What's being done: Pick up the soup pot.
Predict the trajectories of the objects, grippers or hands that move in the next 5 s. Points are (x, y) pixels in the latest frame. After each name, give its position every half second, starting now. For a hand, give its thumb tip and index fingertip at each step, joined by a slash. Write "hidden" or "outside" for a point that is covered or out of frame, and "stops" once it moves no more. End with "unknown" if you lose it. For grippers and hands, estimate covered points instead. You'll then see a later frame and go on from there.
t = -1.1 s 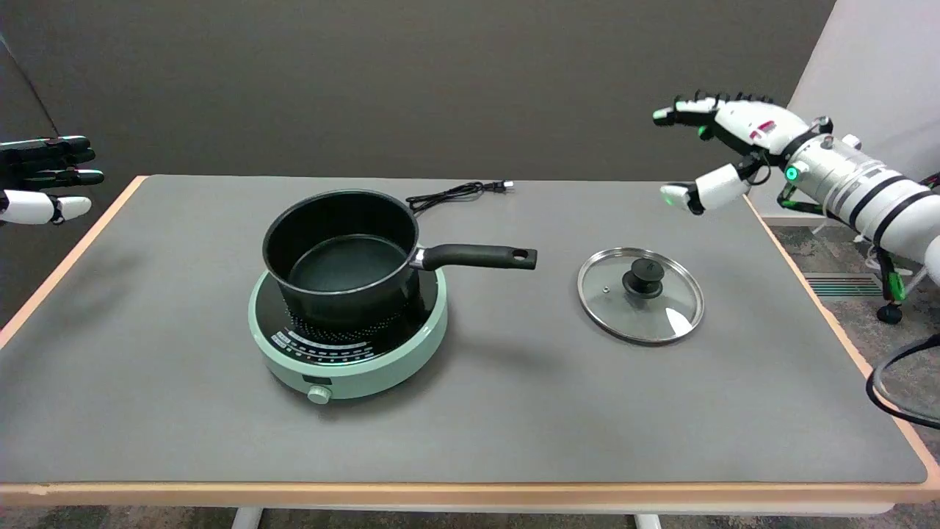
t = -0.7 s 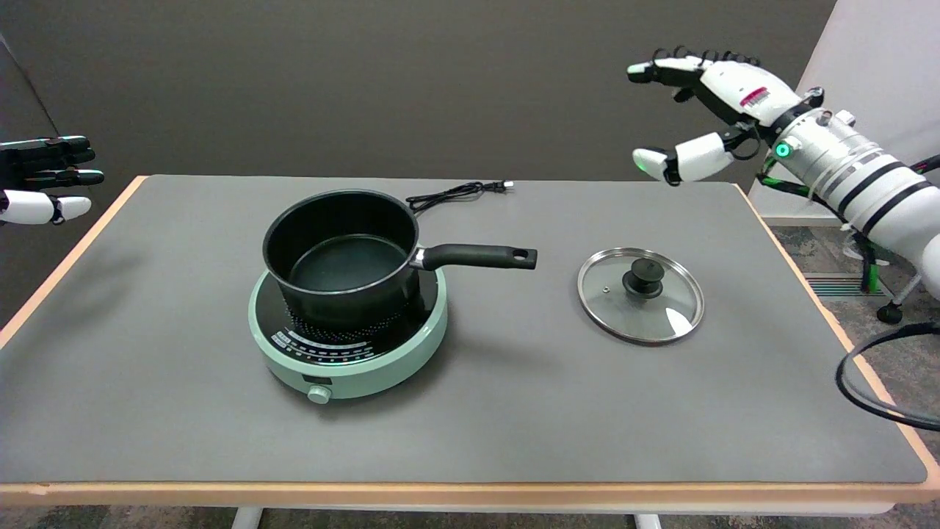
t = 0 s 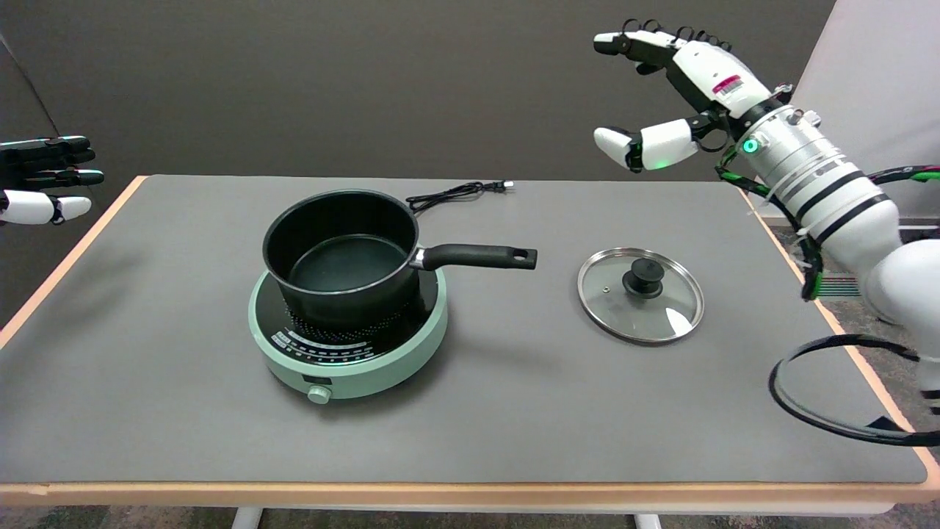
right robot hand: (596, 134)/(595, 41) (561, 134)/(569, 36) (526, 137)/(535, 30) (515, 179)/(526, 19) (525, 256)/(540, 1) (495, 278)/(488, 24) (461, 295)/(431, 50) (451, 297)/(432, 80) (448, 293)/(454, 111) (445, 291)/(464, 137) (442, 290)/(451, 150)

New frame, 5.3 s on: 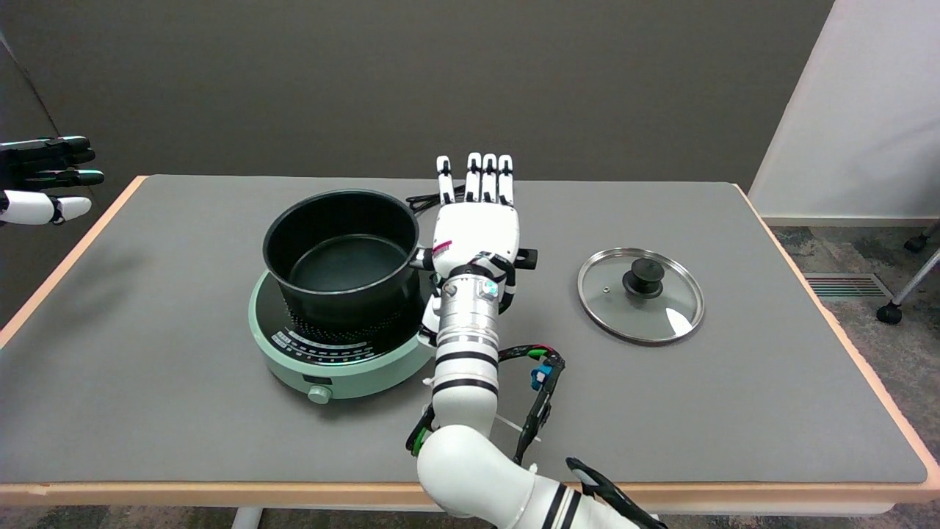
black soup pot: (350, 260) (350, 260) (350, 260) (350, 260) (350, 260) (350, 260) (354, 259) (354, 257) (356, 245) (368, 233) (385, 225)
right robot hand: (439, 289)/(442, 159) (442, 294)/(447, 168) (443, 292)/(450, 189) (444, 288)/(450, 208) (445, 284)/(449, 220) (446, 279)/(448, 235) (449, 282)/(454, 256) (454, 281)/(457, 257) (460, 269)/(464, 245) (477, 259)/(484, 236) (495, 256)/(507, 232)

